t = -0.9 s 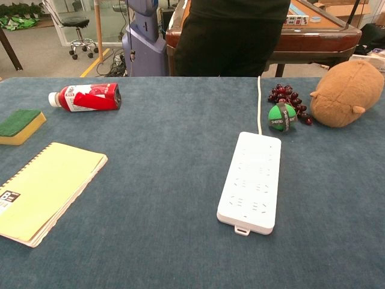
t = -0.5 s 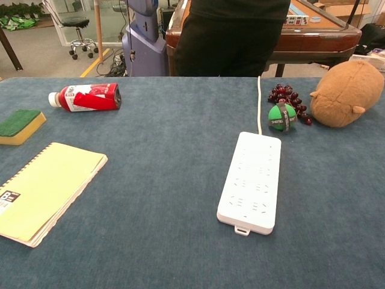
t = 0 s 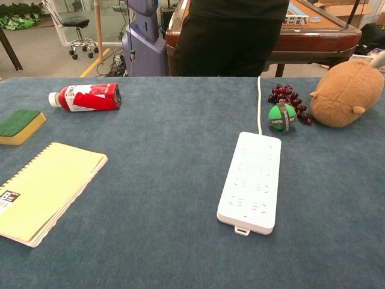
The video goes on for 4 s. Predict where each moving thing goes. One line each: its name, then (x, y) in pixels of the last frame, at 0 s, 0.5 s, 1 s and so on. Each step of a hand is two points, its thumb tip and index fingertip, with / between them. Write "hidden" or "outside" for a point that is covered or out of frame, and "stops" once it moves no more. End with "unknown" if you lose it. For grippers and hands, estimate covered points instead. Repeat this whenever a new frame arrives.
white five-fingered robot hand: (384, 75)/(372, 65) (331, 104)/(311, 107) (305, 120)/(290, 126) (286, 128)/(273, 135) (275, 131)/(262, 141) (271, 133)/(260, 145) (269, 134)/(259, 146) (276, 118)/(262, 129) (360, 107)/(341, 94)
human hand on the left: outside outside outside outside (174, 8)/(177, 16) (152, 9)/(153, 22) (115, 29)/(114, 41) (115, 29)/(112, 42) (125, 23)/(120, 36)

